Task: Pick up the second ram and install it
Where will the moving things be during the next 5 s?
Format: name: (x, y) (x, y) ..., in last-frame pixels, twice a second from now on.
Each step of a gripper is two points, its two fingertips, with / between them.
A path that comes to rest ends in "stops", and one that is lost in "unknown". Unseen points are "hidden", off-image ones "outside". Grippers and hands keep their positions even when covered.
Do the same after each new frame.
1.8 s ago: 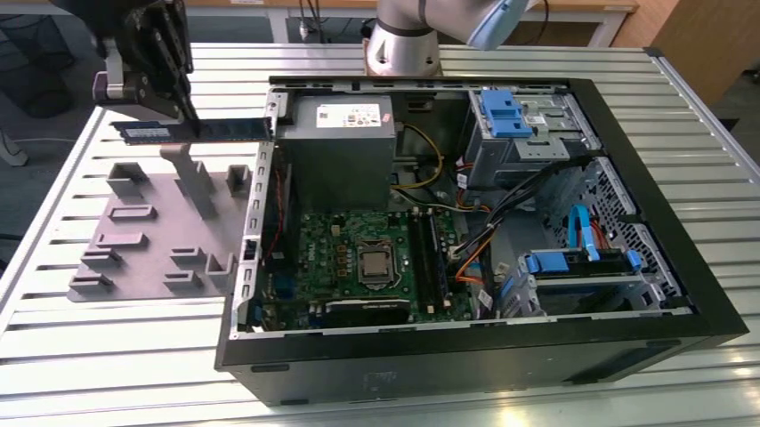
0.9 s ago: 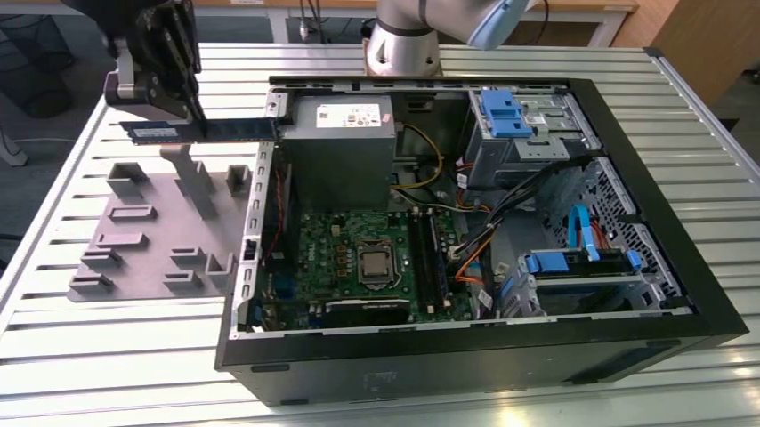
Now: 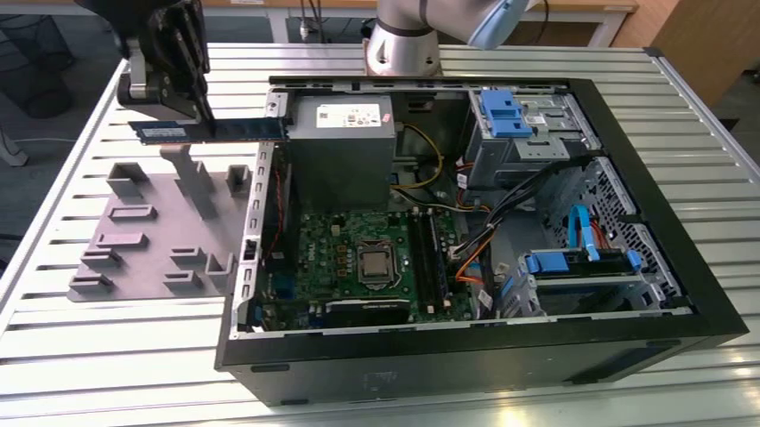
blue RAM stick: (209, 130) (213, 130) (217, 130) (222, 130) (226, 130) (230, 130) (234, 130) (239, 130) (243, 130) (247, 130) (251, 129)
gripper: (209, 142)/(208, 145) (213, 142)/(212, 145) (217, 142)/(216, 145) (221, 142)/(220, 145) (225, 142)/(225, 145) (229, 142)/(228, 145) (233, 142)/(232, 145) (237, 141)/(236, 145) (241, 141)/(240, 145) (245, 141)/(244, 145) (249, 141)/(248, 145)

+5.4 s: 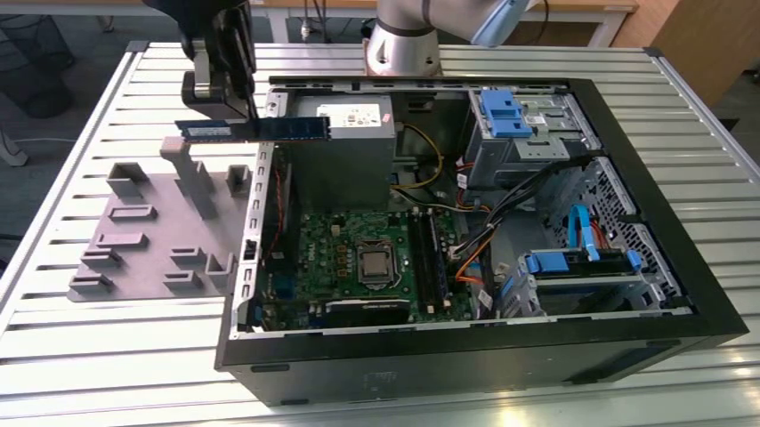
blue RAM stick: (254, 129) (258, 129) (262, 129) (266, 129) (270, 129) (274, 129) (278, 129) (283, 129) (287, 129) stops
gripper: (252, 141)/(251, 145) (256, 141)/(255, 144) (260, 141)/(259, 144) (264, 141)/(263, 144) (267, 141)/(267, 144) (271, 141)/(271, 144) (275, 141)/(275, 144) (279, 141)/(279, 144) (283, 141)/(282, 144) (286, 141)/(286, 144) (289, 141)/(289, 144)

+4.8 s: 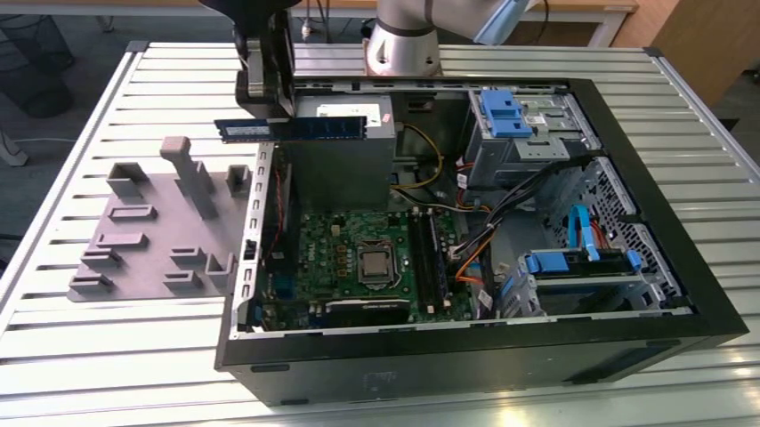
blue RAM stick: (291, 129) (295, 129) (298, 129) (300, 129) (302, 129) (304, 129) (305, 128) (308, 128) (311, 128) stops
gripper: (288, 141)/(287, 144) (291, 141)/(291, 144) (294, 141)/(294, 144) (296, 140)/(296, 144) (297, 140)/(297, 144) (299, 140)/(299, 144) (301, 140)/(301, 144) (303, 140)/(303, 144) (305, 140)/(305, 144) (308, 140)/(308, 144) (312, 140)/(312, 143)

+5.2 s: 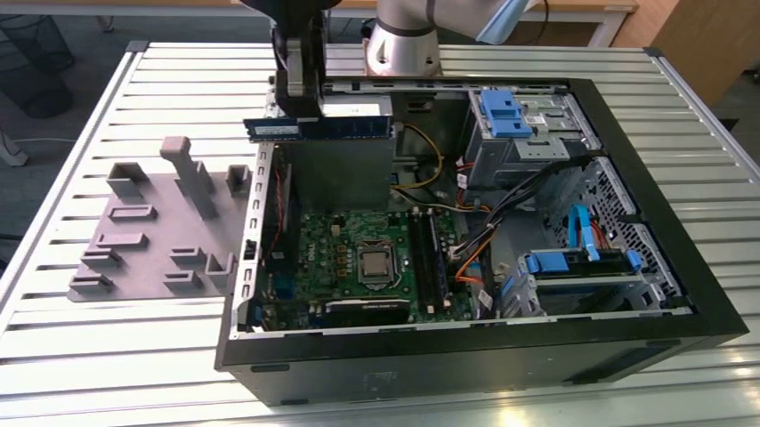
blue RAM stick: (318, 128) (324, 128) (329, 128) (334, 128) (340, 128) (344, 128) (350, 128) (355, 128) (360, 128) (366, 128) (372, 128)
gripper: (314, 140)/(314, 143) (318, 140)/(318, 143) (324, 140)/(324, 143) (329, 140)/(329, 143) (334, 140)/(334, 143) (338, 140)/(338, 143) (344, 140)/(344, 143) (349, 140)/(349, 143) (354, 140)/(354, 143) (359, 140)/(359, 143) (364, 139)/(364, 143)

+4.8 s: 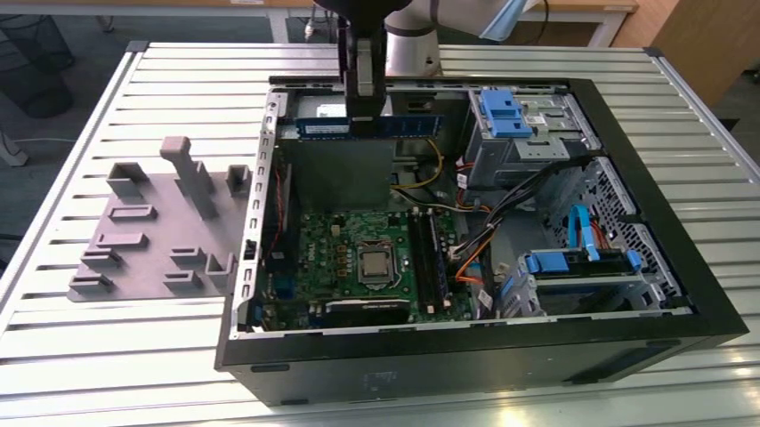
blue RAM stick: (369, 128) (376, 127) (382, 127) (388, 127) (396, 127) (402, 127) (410, 127) (419, 127) (432, 127) (444, 127) (455, 127)
gripper: (362, 139)/(362, 143) (367, 139)/(368, 143) (373, 139)/(374, 142) (380, 139)/(380, 142) (388, 139)/(388, 142) (395, 139)/(395, 142) (402, 139)/(403, 142) (410, 139)/(410, 142) (417, 138)/(418, 142) (427, 138)/(427, 141) (444, 138)/(445, 141)

